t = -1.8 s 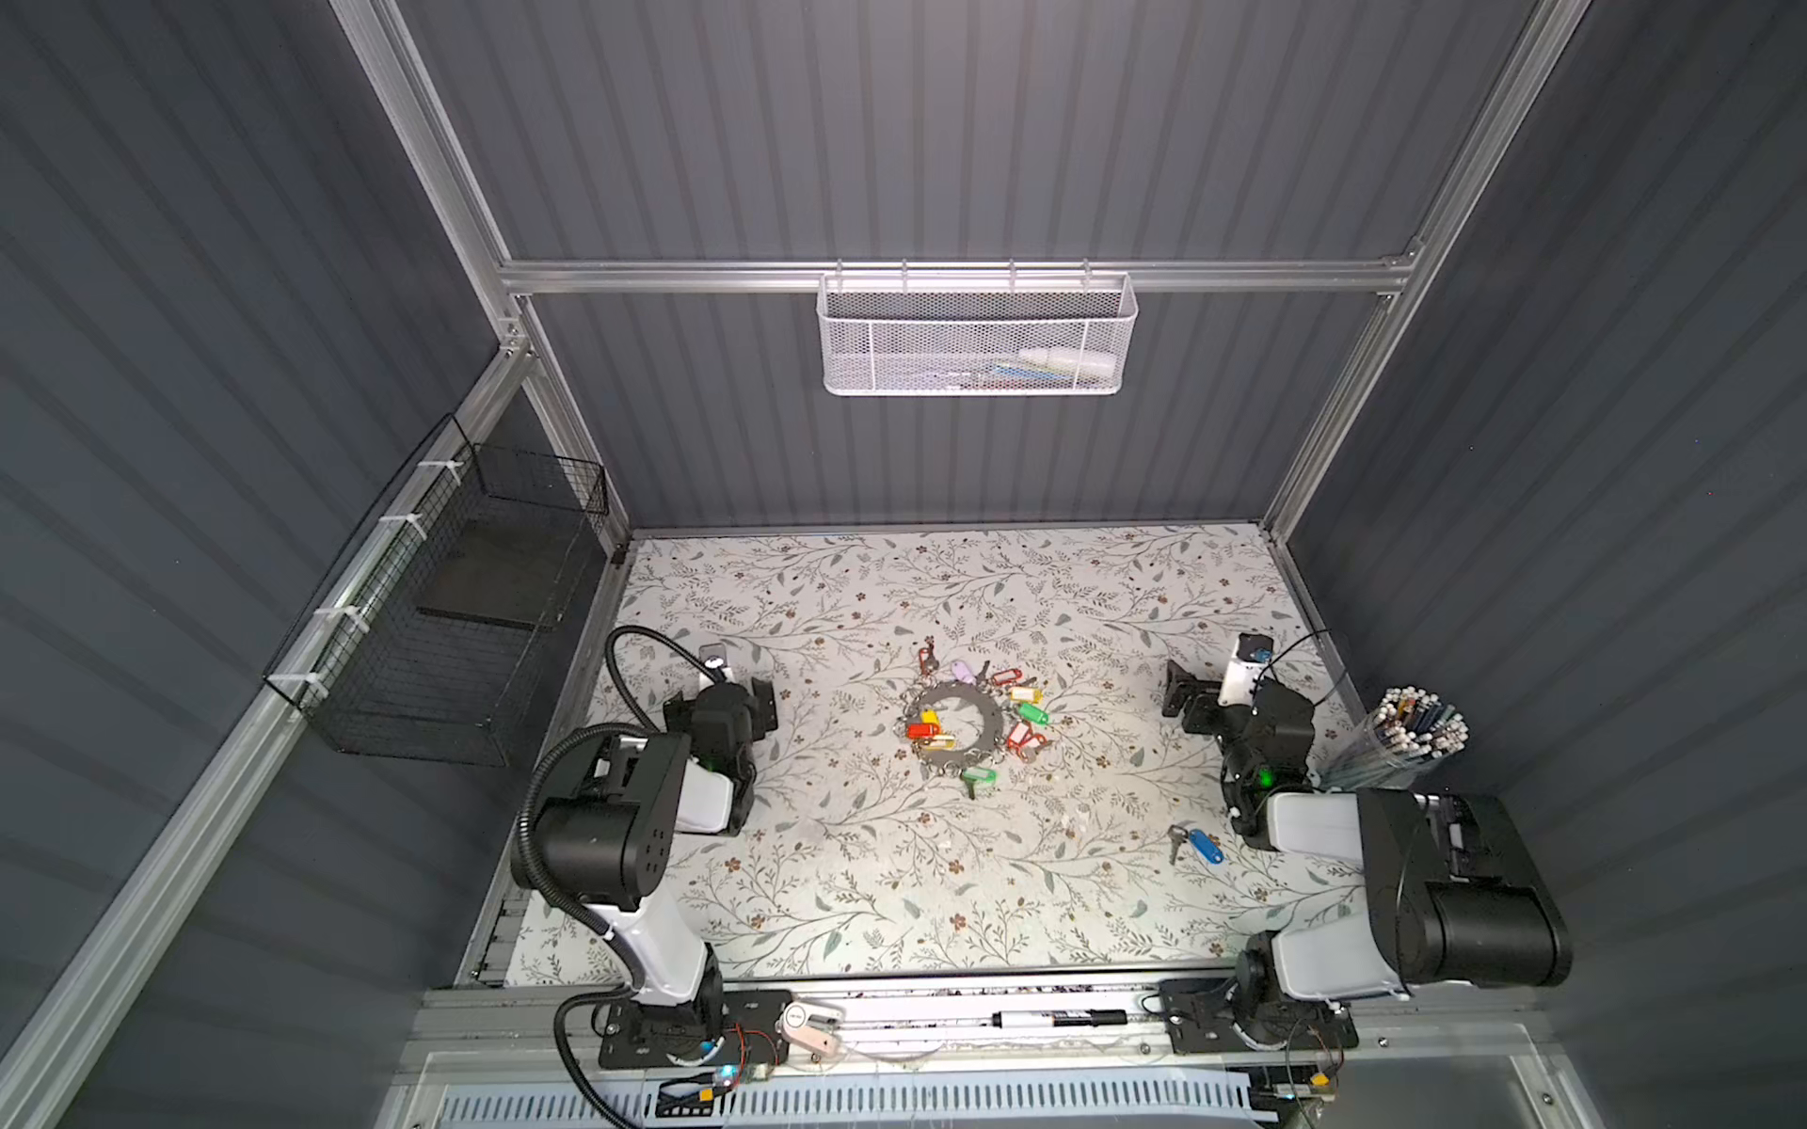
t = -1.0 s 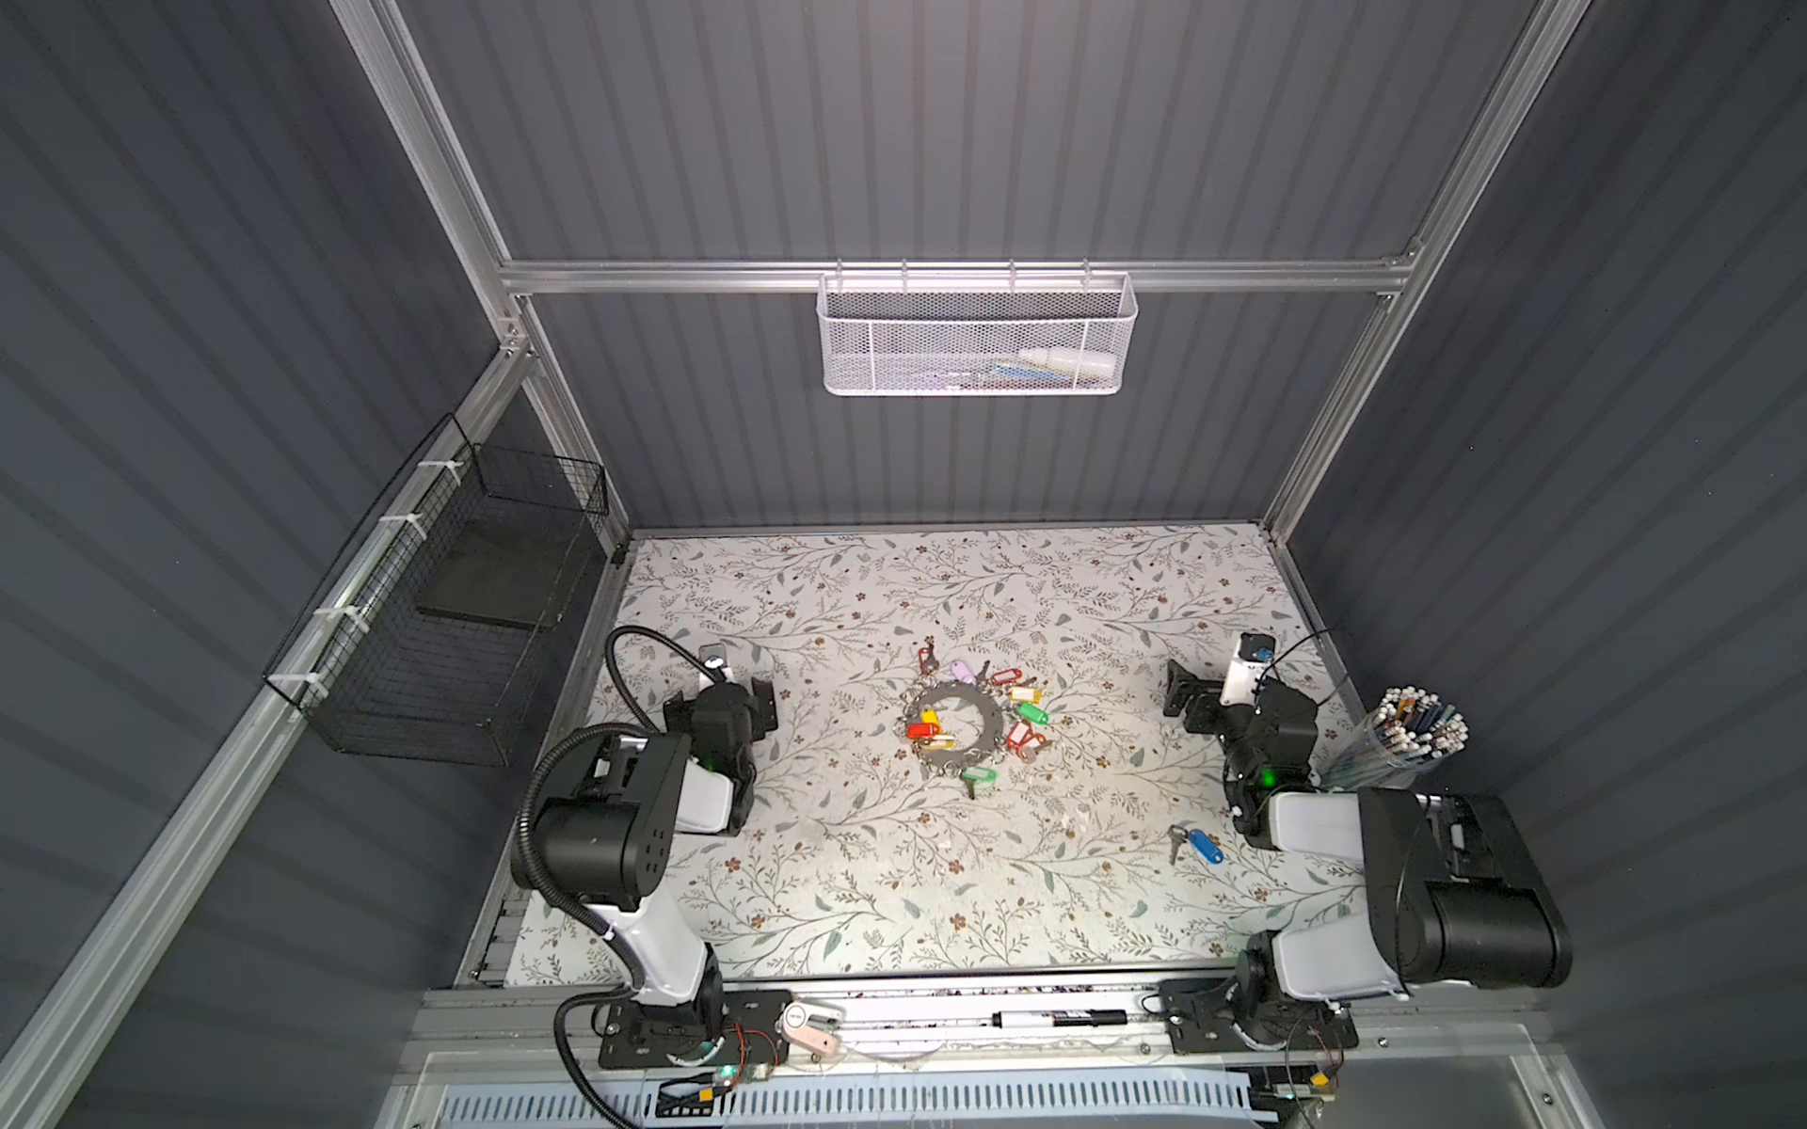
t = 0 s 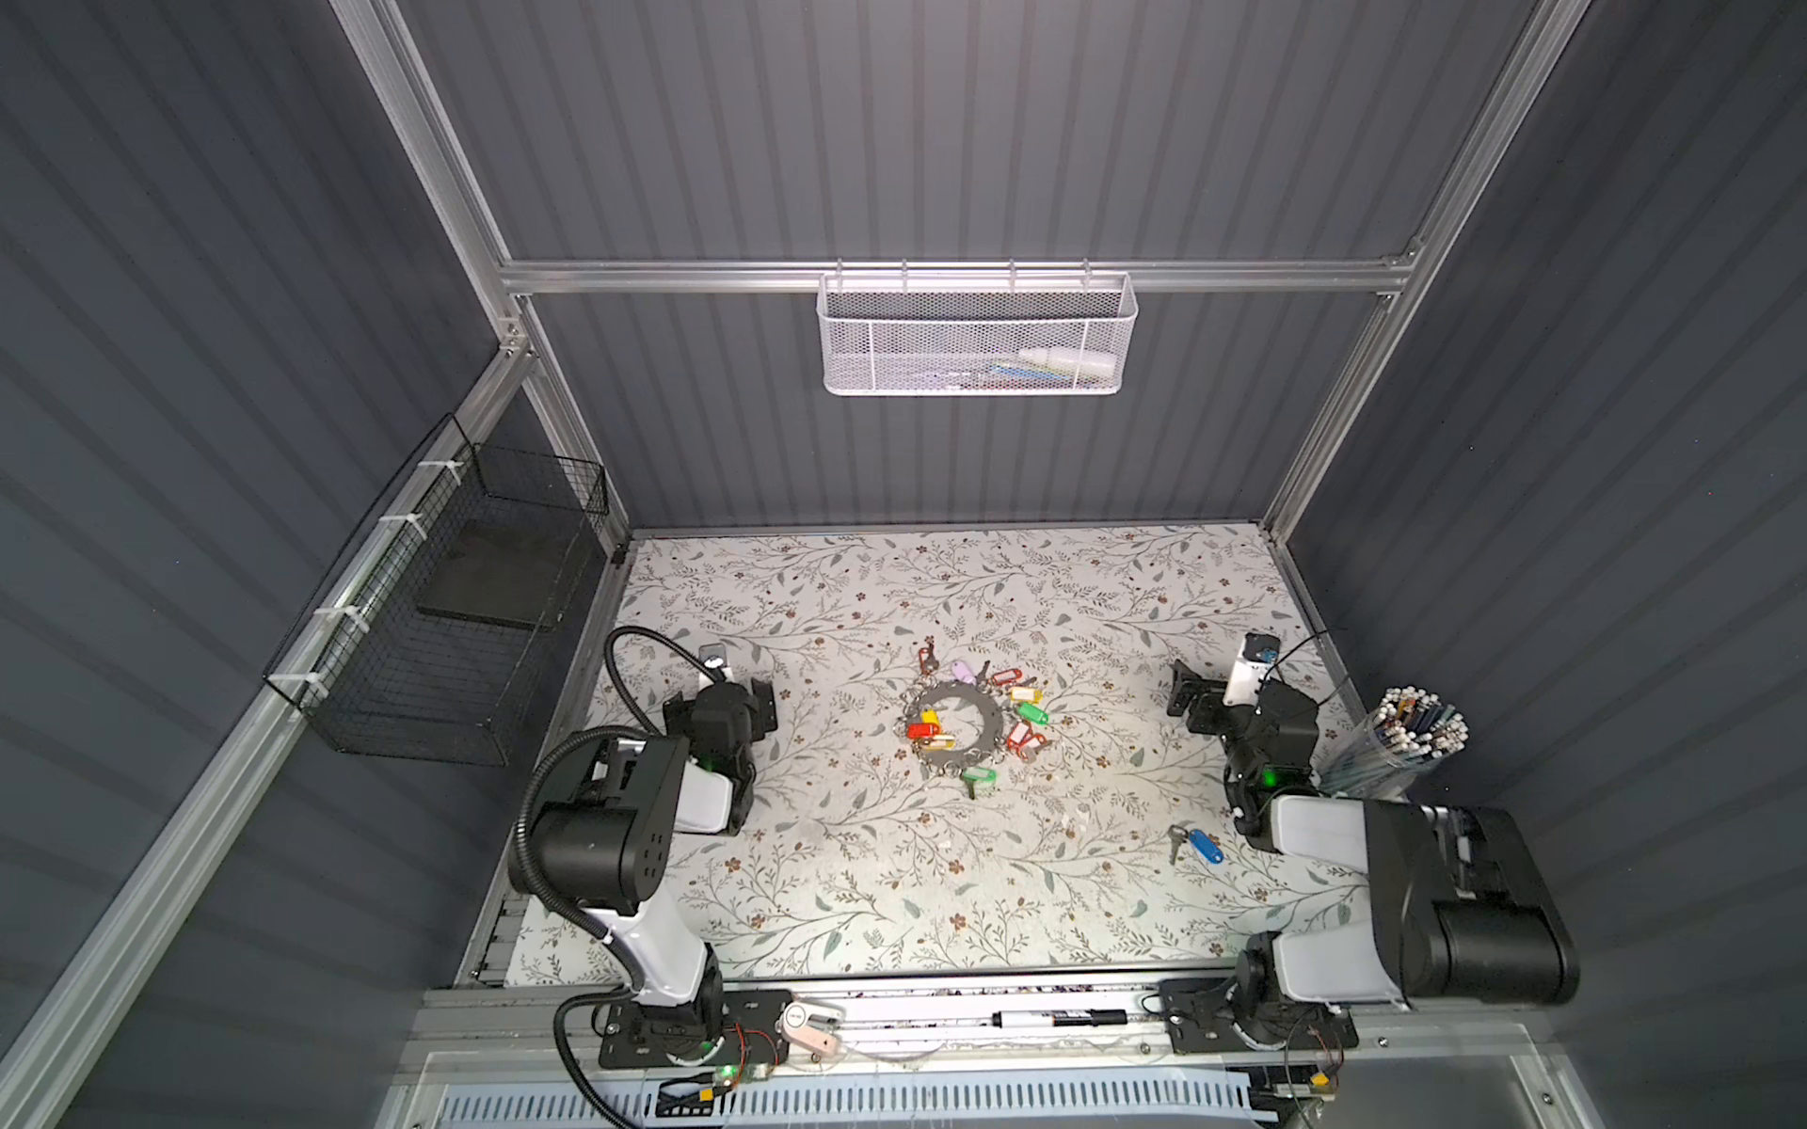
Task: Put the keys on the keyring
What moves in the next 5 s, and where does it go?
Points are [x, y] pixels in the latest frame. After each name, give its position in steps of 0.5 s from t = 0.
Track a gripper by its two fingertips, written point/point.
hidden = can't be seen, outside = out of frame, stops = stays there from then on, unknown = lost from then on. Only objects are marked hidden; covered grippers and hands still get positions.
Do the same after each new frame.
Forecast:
large metal keyring with tagged keys: [957, 723] [957, 723] [957, 723] [957, 723] [958, 726] [961, 733] [972, 745] [1008, 768] stops
robot's left gripper: [684, 695]/[750, 683] [664, 660]/[727, 622] [833, 722]/[877, 709] [878, 703]/[912, 698] [895, 692]/[923, 690] [898, 696]/[904, 696] [915, 736]/[915, 736] [918, 766]/[935, 763] [940, 773]/[959, 773] [958, 777]/[974, 777] [961, 789]/[967, 790]
robot's right gripper: [1180, 664]/[1247, 670] [1253, 620]/[1307, 664] [1094, 668]/[1154, 686] [1013, 720]/[1069, 724] [1003, 718]/[1056, 721] [1002, 721]/[1055, 725] [1002, 723]/[1055, 727] [1001, 718]/[1053, 724] [1000, 732]/[1045, 740] [1013, 741]/[1056, 754] [1010, 743]/[1051, 759]

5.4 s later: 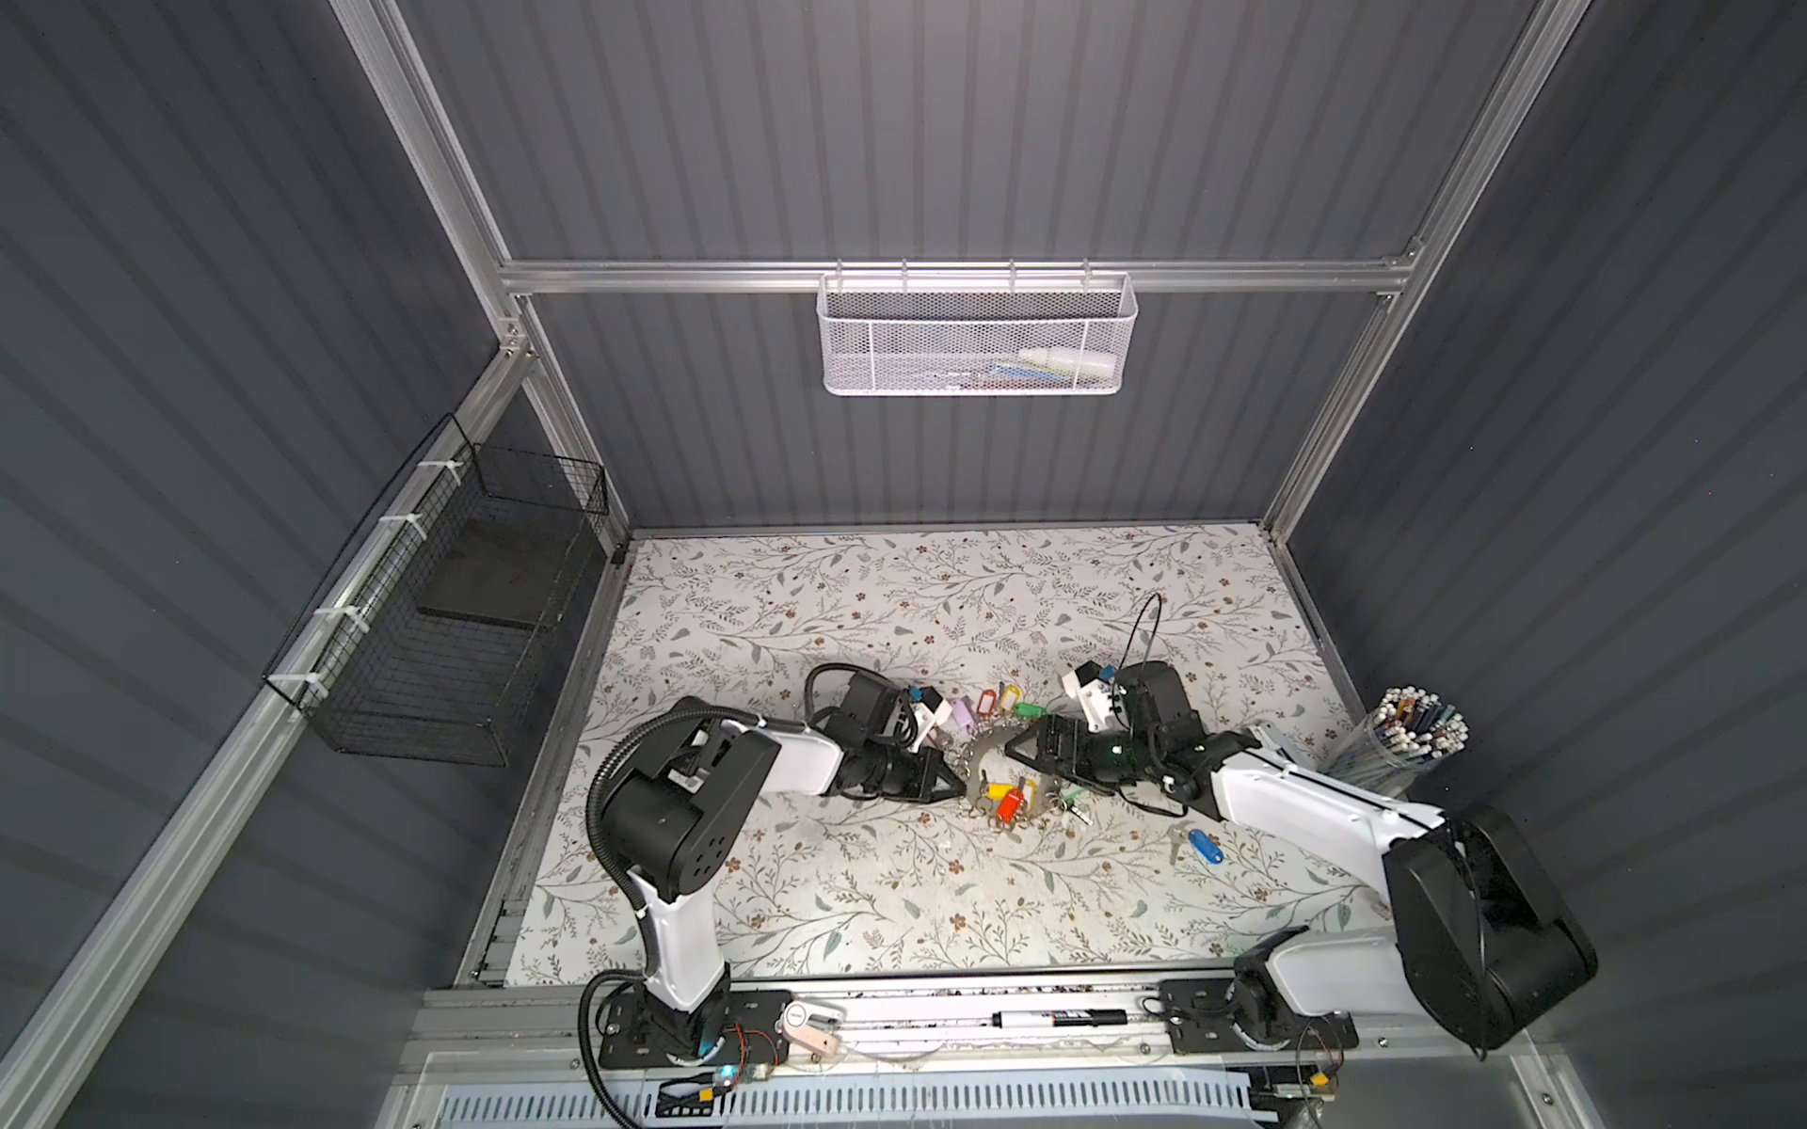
large metal keyring with tagged keys: [1011, 765] [1011, 755] [1011, 745] [1013, 739] [1017, 737] [1023, 739] [1027, 736] [1022, 719] [1005, 719] [988, 728] [988, 728]
robot's left gripper: [962, 792]/[964, 792] [963, 764]/[963, 764] [991, 695]/[992, 695] [1014, 673]/[1015, 673] [1014, 668]/[1015, 668] [1015, 696]/[1015, 696] [982, 741]/[983, 741] [1000, 679]/[1000, 679] [952, 767]/[953, 766] stops
robot's right gripper: [1008, 745]/[1049, 762] [1018, 723]/[1057, 741] [1040, 691]/[1077, 711] [1051, 676]/[1083, 697] [1019, 729]/[1040, 742] [1058, 697]/[1079, 713] [1073, 697]/[1095, 714] [1071, 705]/[1094, 723] [1059, 715]/[1084, 732] stops

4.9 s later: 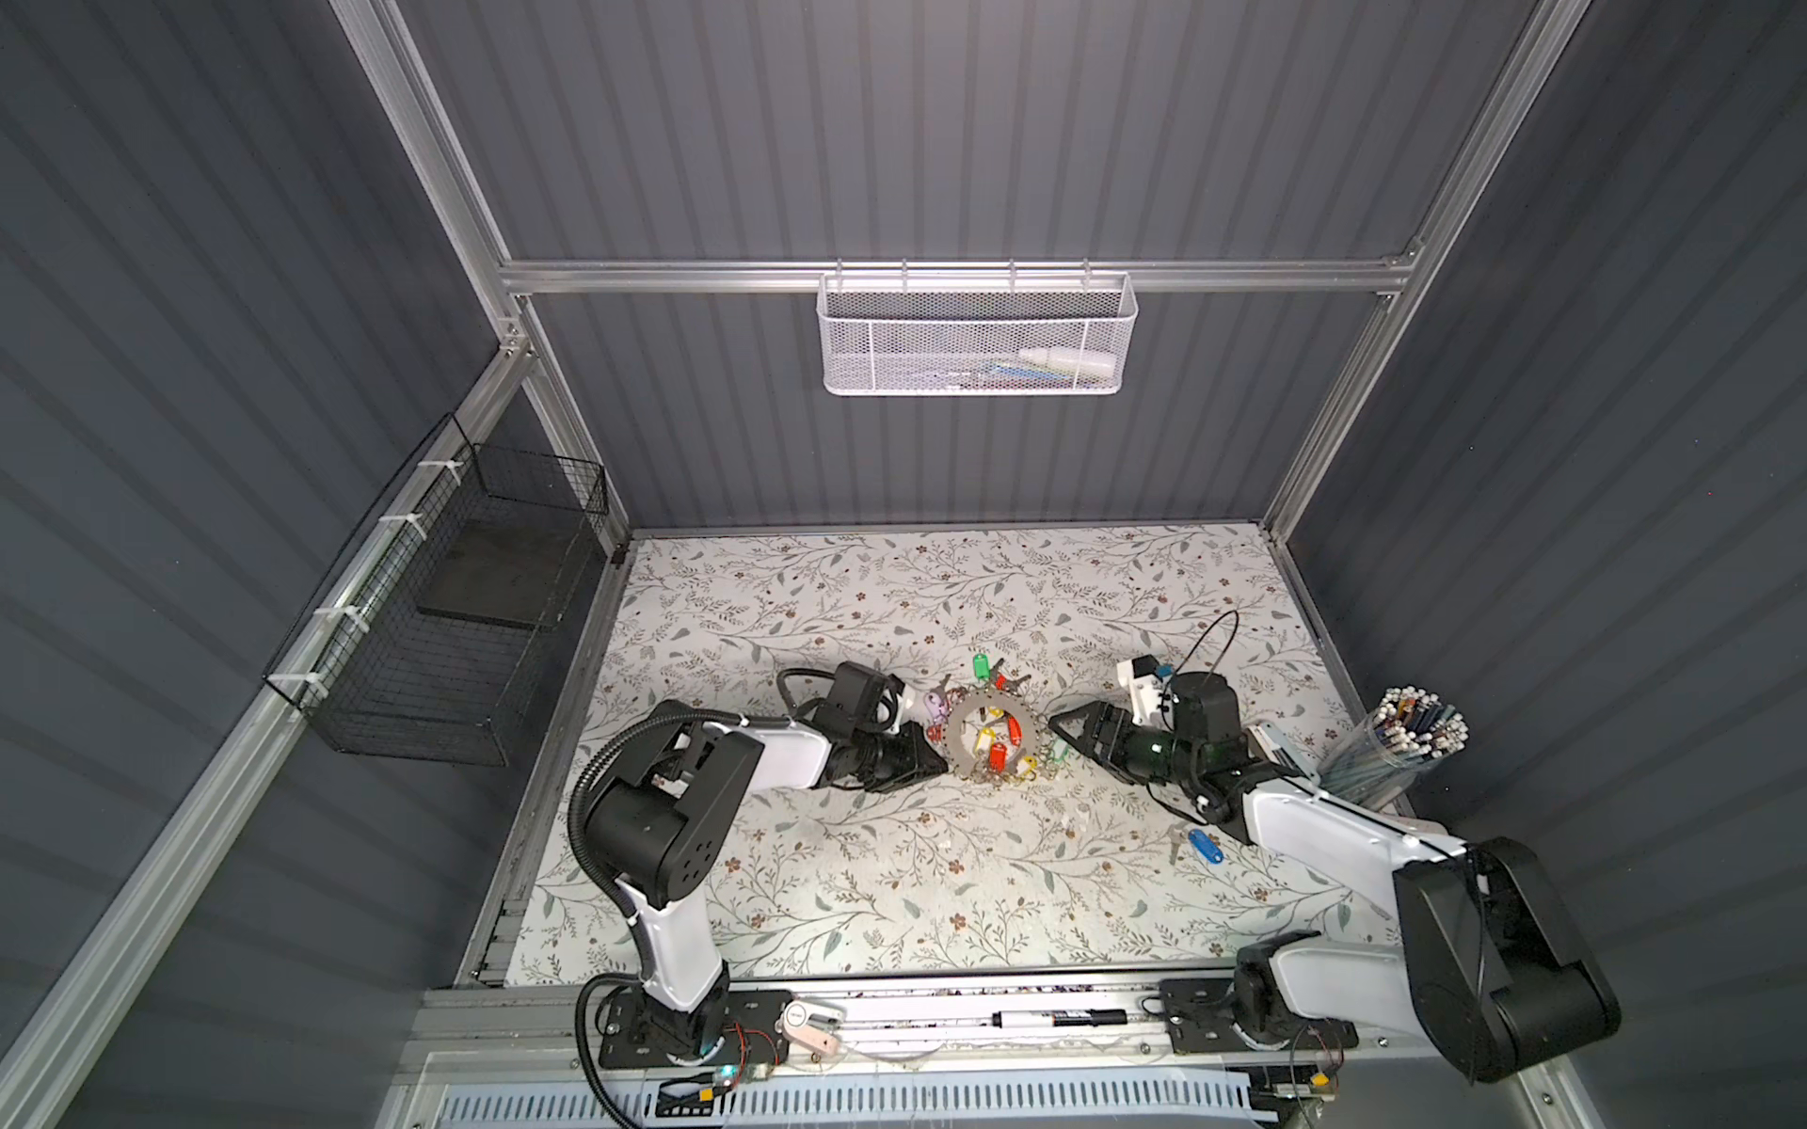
large metal keyring with tagged keys: [988, 728] [988, 728] [983, 721] [967, 720] [982, 682] stops
robot's left gripper: [942, 771]/[947, 768] [948, 766]/[948, 766] [950, 716]/[951, 716] [959, 667]/[960, 667] [960, 652]/[960, 652] [972, 633]/[972, 633] [979, 610]/[980, 610] stops
robot's right gripper: [1052, 720]/[1077, 738] [1049, 721]/[1074, 738] [1045, 683]/[1070, 700] [1056, 653]/[1080, 667] [1057, 637]/[1080, 648] [1041, 638]/[1064, 643] [1017, 643]/[1036, 642] [1007, 651]/[1020, 647] [1005, 652]/[1016, 648] stops

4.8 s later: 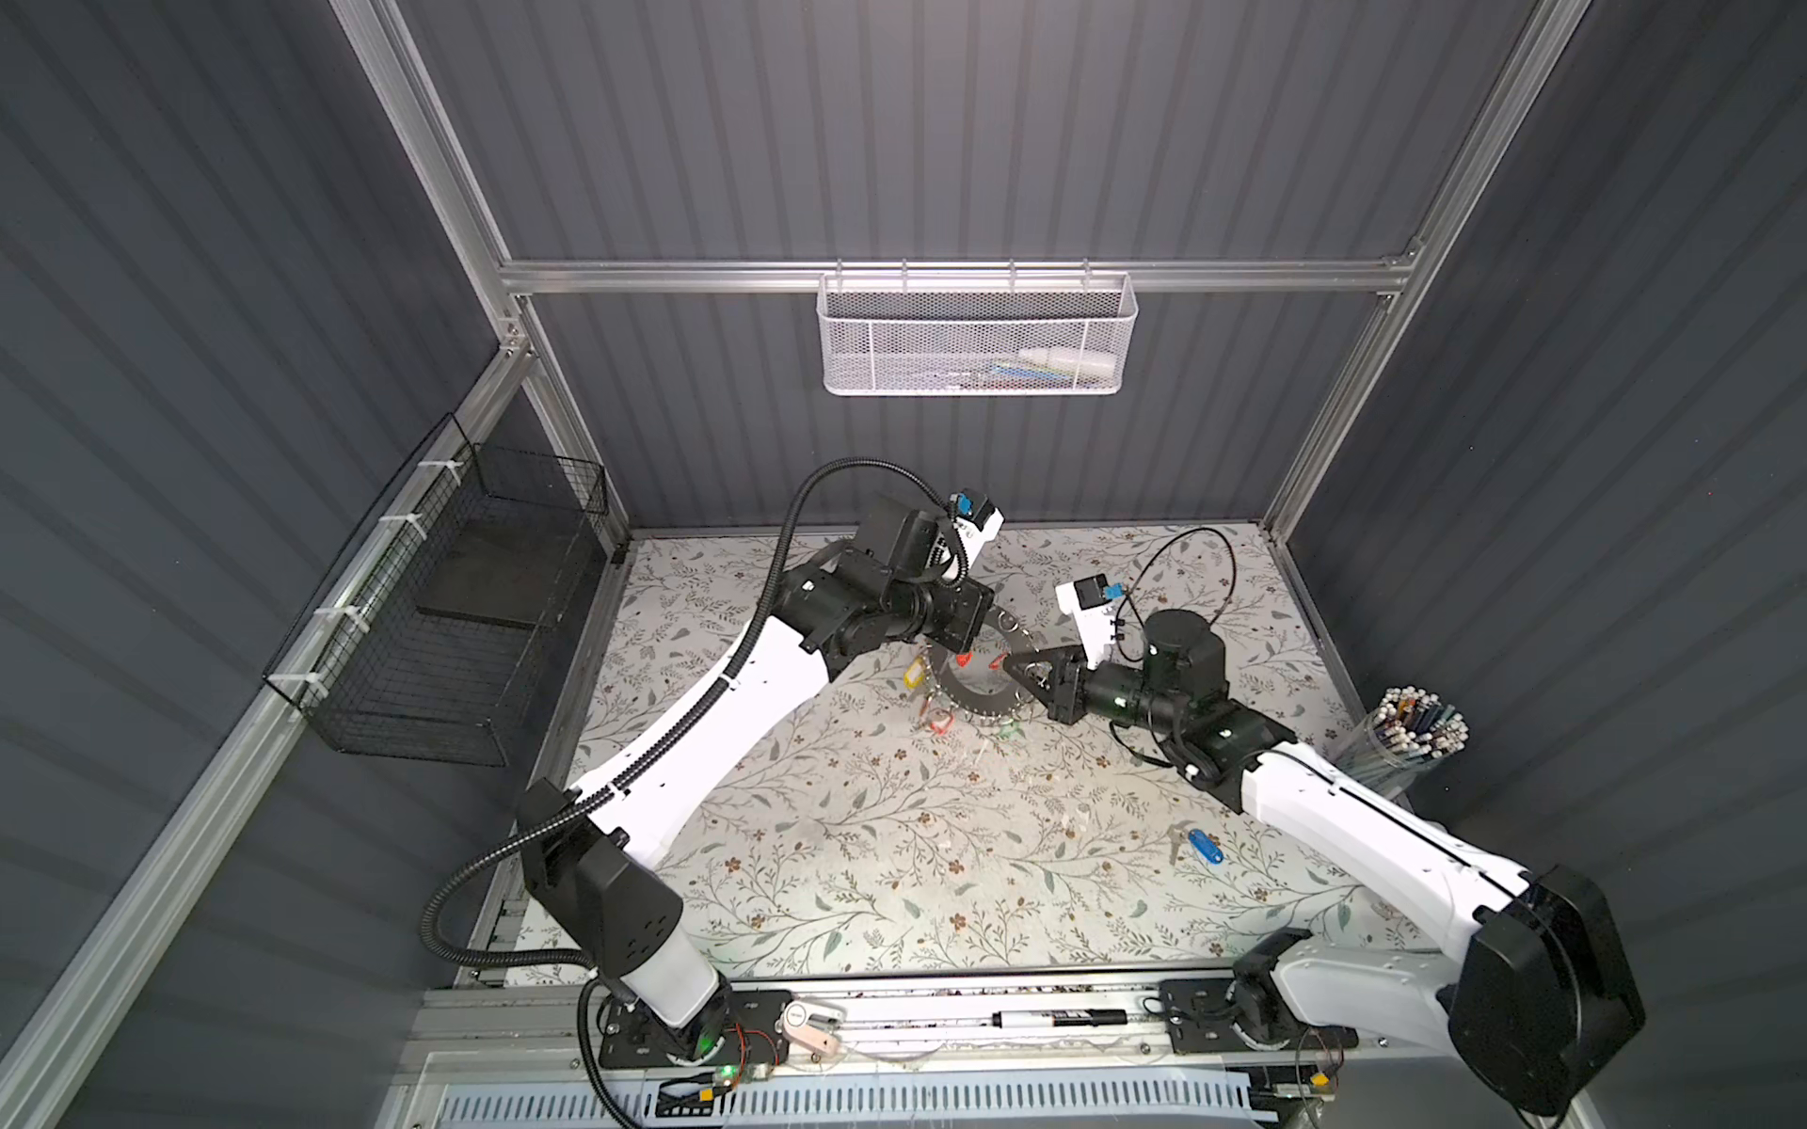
large metal keyring with tagged keys: [977, 666] [980, 672] [985, 677] [999, 677] [1022, 697] [1014, 717] [1020, 695] [1034, 691] [1049, 698] [1035, 701] [1027, 709]
robot's left gripper: [986, 601]/[986, 602] [993, 609]/[994, 610] [1003, 612]/[1004, 612] [1007, 616]/[1008, 616] [1004, 642]/[1004, 642] [1008, 639]/[1008, 640] [1019, 642]/[1019, 643] [1030, 635]/[1031, 635] [1032, 630]/[1032, 630] [1027, 627]/[1028, 627] [984, 597]/[990, 606]
robot's right gripper: [1008, 660]/[1009, 659] [1008, 666]/[1010, 665] [1013, 669]/[1015, 668] [1025, 676]/[1027, 675] [1037, 674]/[1051, 665] [1067, 632]/[1077, 627] [1058, 627]/[1061, 621] [1044, 630]/[1046, 625] [1042, 628]/[1043, 627] [1041, 625]/[1041, 625] [1047, 642]/[1047, 642]

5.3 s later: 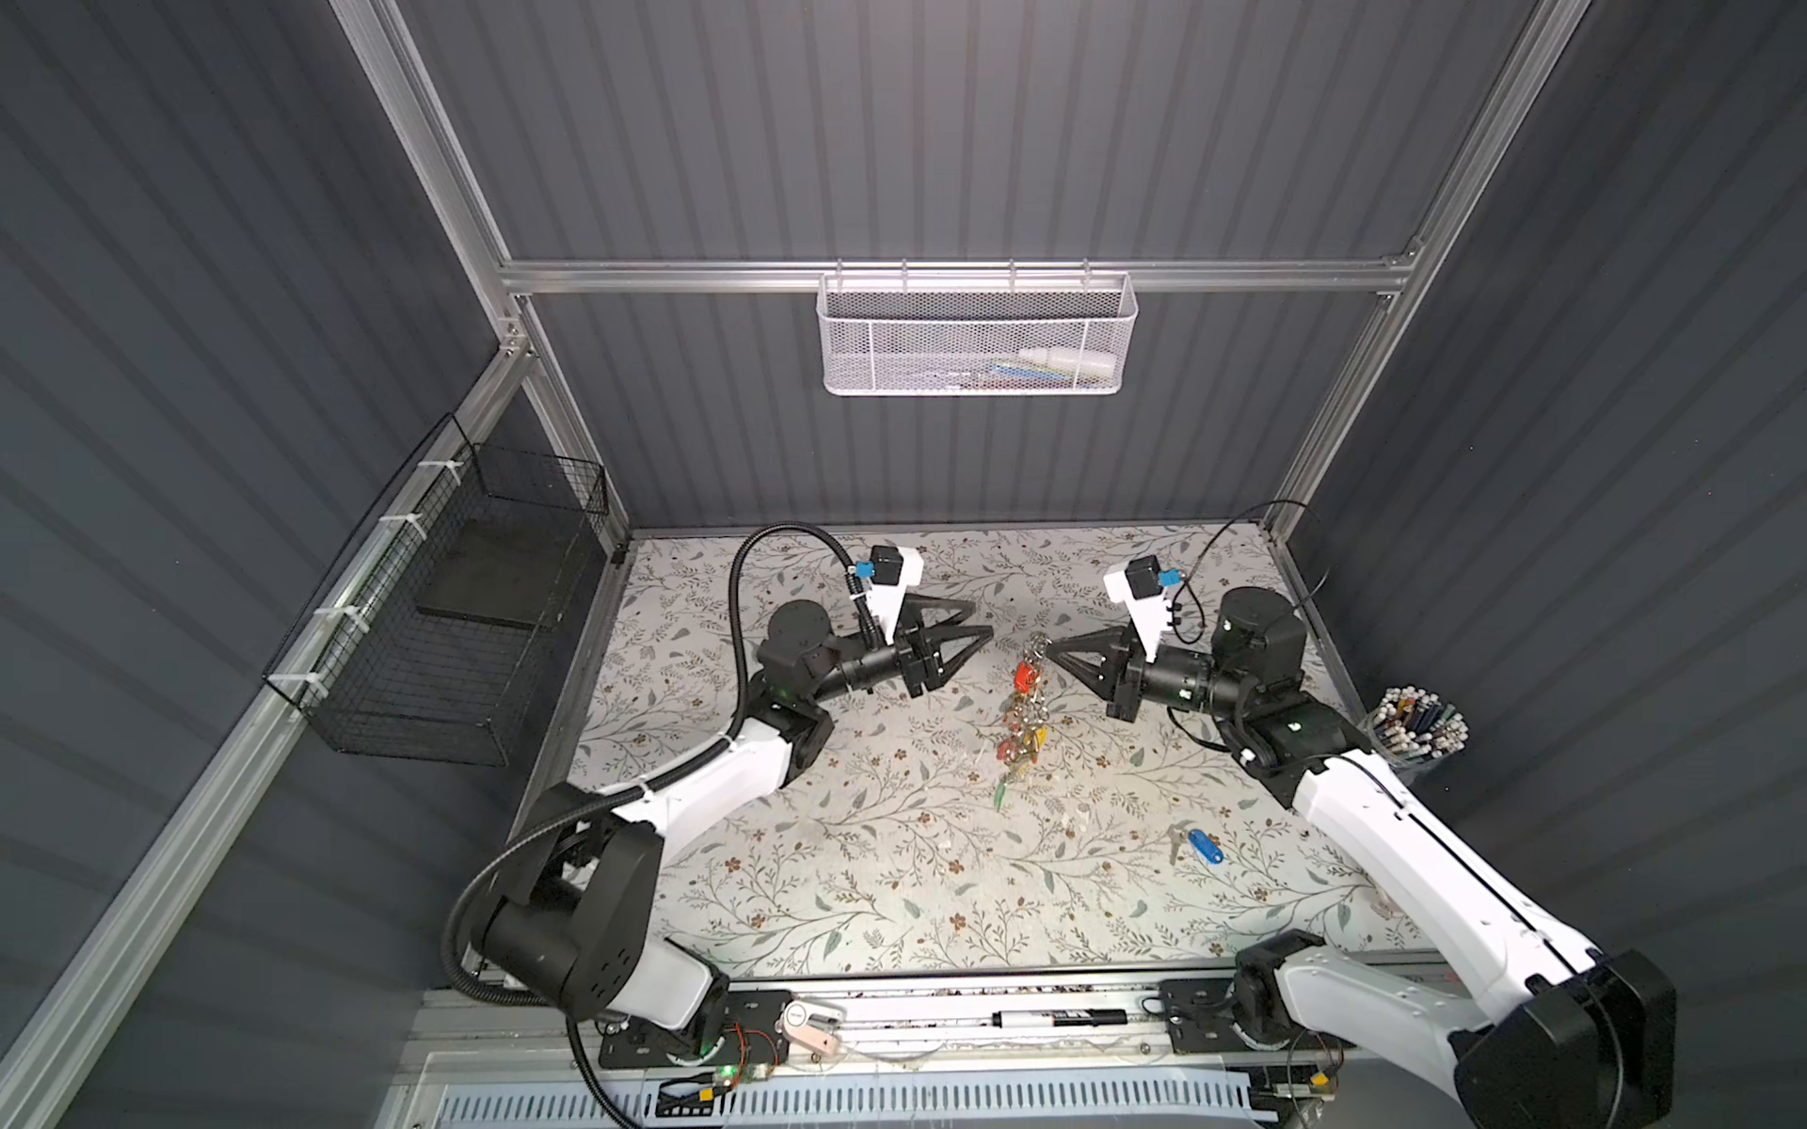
robot's left gripper: [976, 609]/[991, 631] [994, 631]/[1000, 663] [1010, 655]/[1012, 678] [1026, 666]/[1026, 680] [1024, 678]/[1024, 678] [1024, 678]/[1024, 678] [1012, 643]/[1013, 644] stops
robot's right gripper: [1050, 649]/[1050, 648] [1039, 680]/[1039, 680] [1035, 683]/[1035, 683] [1035, 682]/[1035, 682] [1035, 679]/[1035, 679] [1048, 668]/[1056, 647] [1074, 637]/[1088, 619] [1068, 640]/[1080, 620] [1055, 647]/[1062, 624] [1036, 643]/[1039, 623] [1029, 644]/[1030, 634]

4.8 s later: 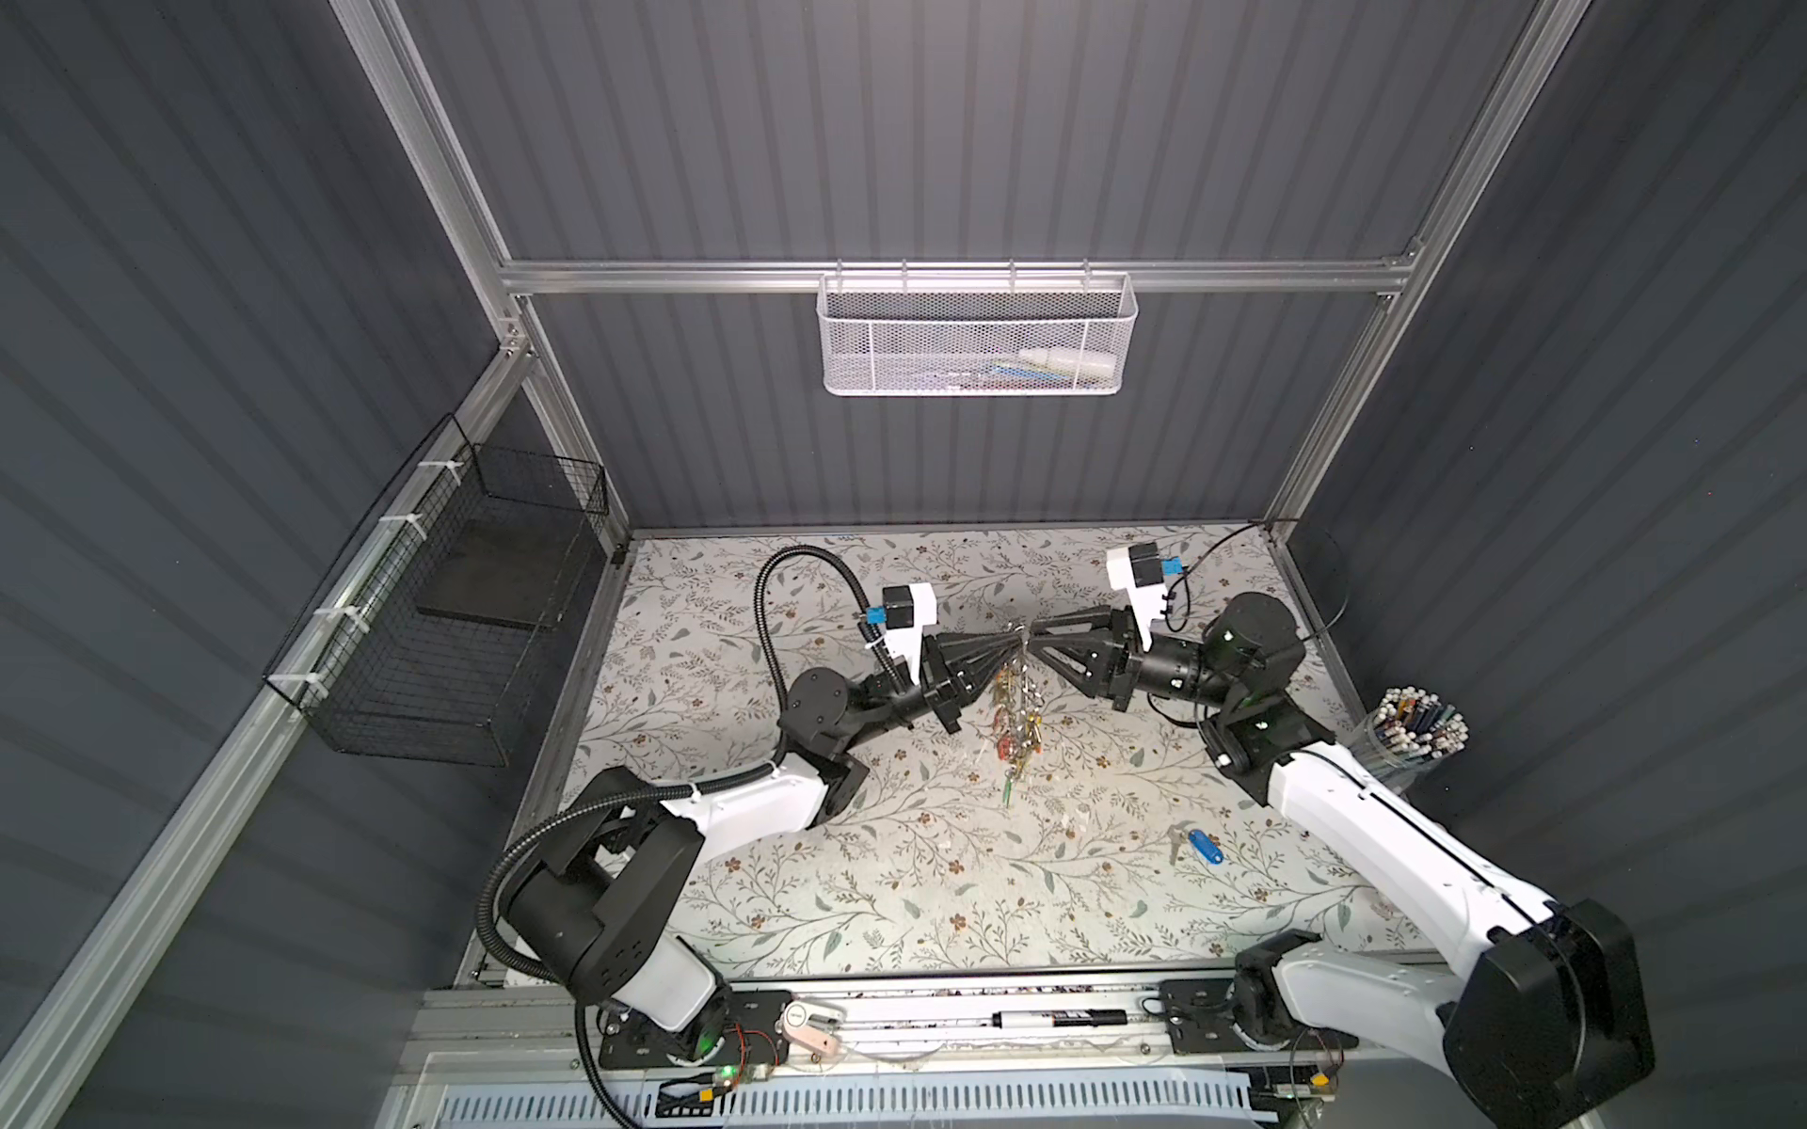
large metal keyring with tagged keys: [1016, 708] [1016, 708] [1021, 708] [1011, 723] [1014, 727] [1016, 731] [1014, 731] [998, 728] [993, 728] [1008, 746] [1008, 768]
robot's left gripper: [1018, 638]/[1018, 639] [1020, 640]/[1021, 640] [1021, 639]/[1023, 644] [986, 623]/[1004, 658] [1006, 644]/[1014, 672] [1011, 647]/[1015, 660] [1013, 656]/[1013, 657] [1004, 660]/[1004, 660] [996, 655]/[996, 656] [1002, 683]/[1003, 684] [1007, 713]/[1007, 714]
robot's right gripper: [1030, 644]/[1032, 628] [1028, 640]/[1028, 636] [1027, 638]/[1027, 637] [1030, 652]/[1030, 651] [1025, 659]/[1025, 659] [1022, 662]/[1022, 662] [1021, 662]/[1021, 661] [1043, 653]/[1047, 640] [1053, 646]/[1061, 637] [1058, 663]/[1079, 656] [1078, 686]/[1112, 689]

